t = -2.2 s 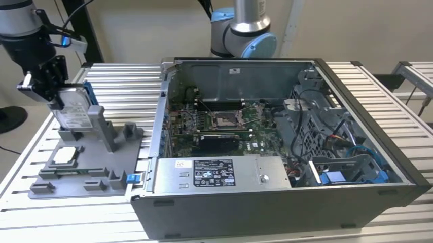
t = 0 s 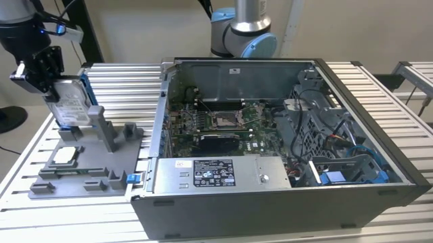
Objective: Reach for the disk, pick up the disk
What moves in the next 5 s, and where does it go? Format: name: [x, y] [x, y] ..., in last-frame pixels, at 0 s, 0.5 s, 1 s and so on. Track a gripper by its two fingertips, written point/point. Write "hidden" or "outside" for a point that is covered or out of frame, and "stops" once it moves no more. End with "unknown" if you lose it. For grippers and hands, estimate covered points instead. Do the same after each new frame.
hard disk in blue caddy: [72, 103] [71, 102] [71, 101] [70, 100] [69, 98] [67, 93] [65, 89] [63, 85] [61, 80] [59, 75] [57, 70]
black robot gripper: [53, 101]/[55, 96] [52, 100]/[55, 95] [51, 99]/[54, 93] [50, 98]/[53, 92] [49, 96]/[52, 90] [46, 91]/[49, 86] [44, 87]/[47, 82] [41, 83]/[44, 77] [39, 78]/[41, 73] [36, 73]/[39, 68] [32, 68]/[35, 62]

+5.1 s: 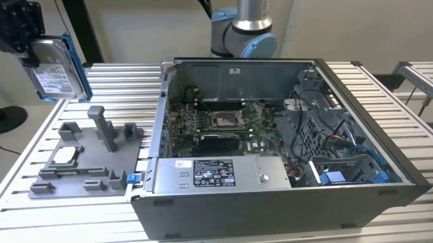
hard disk in blue caddy: [56, 70] [54, 64] [51, 58] [48, 52] [45, 46] [42, 40] [39, 33] [37, 28] [34, 21] stops
black robot gripper: [32, 67]/[35, 61] [28, 61]/[31, 56] [24, 55]/[27, 49] [20, 48]/[23, 43] [16, 42]/[19, 36] [12, 35]/[16, 30] [8, 28]/[12, 23] [5, 23]/[8, 18] [2, 15]/[5, 10] stops

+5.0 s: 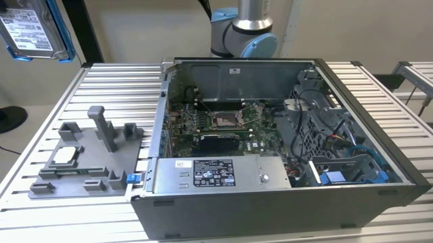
hard disk in blue caddy: [32, 19] [33, 19] [38, 19] [47, 19] [54, 20] [62, 20] [70, 20] [81, 20] [92, 20] [100, 20] [109, 20]
black robot gripper: [1, 12]/[4, 7] [1, 12]/[5, 7] [5, 12]/[9, 7] [15, 12]/[18, 7] [23, 12]/[26, 7] [32, 12]/[35, 7] [41, 12]/[45, 7] [53, 12]/[56, 7] [66, 12]/[69, 7] [75, 12]/[78, 7] [85, 12]/[87, 7]

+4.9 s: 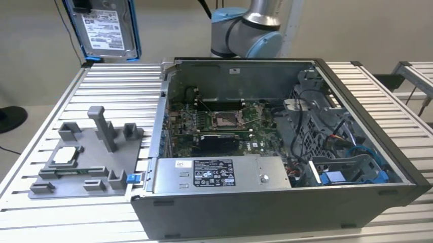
hard disk in blue caddy: [107, 20] [115, 20] [123, 20] [131, 20] [138, 20] [146, 20] [154, 20] [163, 20] [171, 20] [178, 20] [186, 20]
black robot gripper: [83, 12]/[85, 7] [92, 12]/[94, 7] [101, 12]/[103, 7] [110, 13]/[112, 8] [118, 13]/[120, 8] [126, 13]/[128, 8] [135, 13]/[137, 8] [145, 13]/[146, 8] [154, 13]/[155, 8] [162, 13]/[163, 8] [170, 13]/[171, 8]

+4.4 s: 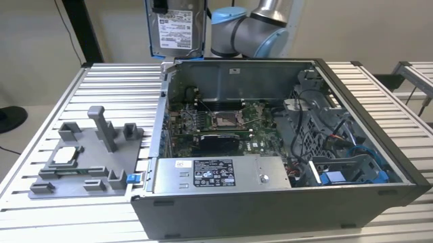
hard disk in blue caddy: [177, 20] [184, 20] [192, 20] [199, 20] [207, 20] [214, 20] [219, 20] [225, 20] [231, 20] [238, 20] [245, 20]
black robot gripper: [160, 13]/[162, 8] [168, 13]/[169, 8] [176, 13]/[177, 8] [184, 13]/[185, 8] [192, 13]/[193, 9] [200, 14]/[200, 9] [206, 14]/[206, 9] [212, 14]/[212, 9] [219, 14]/[219, 9] [226, 14]/[226, 9] [234, 14]/[233, 9]

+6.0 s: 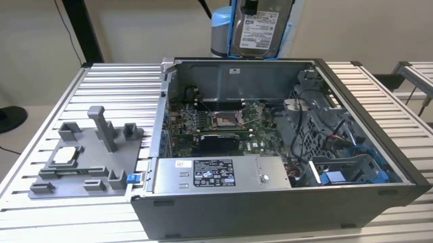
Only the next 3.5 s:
hard disk in blue caddy: [259, 20] [265, 23] [270, 26] [275, 28] [287, 31] [300, 33] [312, 35] [320, 36]
black robot gripper: [249, 14]/[248, 9] [254, 17]/[253, 12] [259, 20]/[259, 15] [265, 23]/[264, 18] [277, 25]/[275, 20] [290, 27]/[289, 22] [304, 29]/[302, 24] [312, 30]/[310, 26]

